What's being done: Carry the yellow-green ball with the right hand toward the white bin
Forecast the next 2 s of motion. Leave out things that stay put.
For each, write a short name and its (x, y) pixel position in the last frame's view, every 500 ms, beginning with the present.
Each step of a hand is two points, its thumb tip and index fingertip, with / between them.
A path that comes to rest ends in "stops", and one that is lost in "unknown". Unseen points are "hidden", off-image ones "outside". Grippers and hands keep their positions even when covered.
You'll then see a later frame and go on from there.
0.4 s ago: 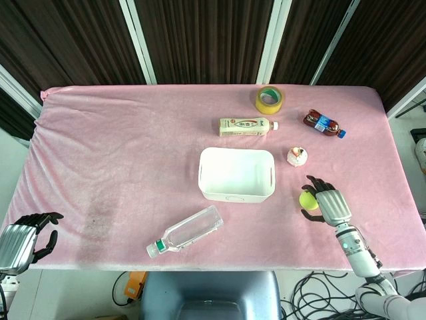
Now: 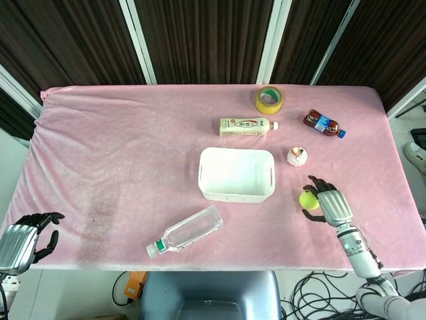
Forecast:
yellow-green tennis ball: (310, 200) (309, 199) (310, 191) (278, 181) (254, 169)
right robot hand: (303, 210)/(304, 188) (302, 206)/(302, 188) (302, 198)/(305, 179) (270, 189)/(271, 167) (263, 203)/(261, 161)

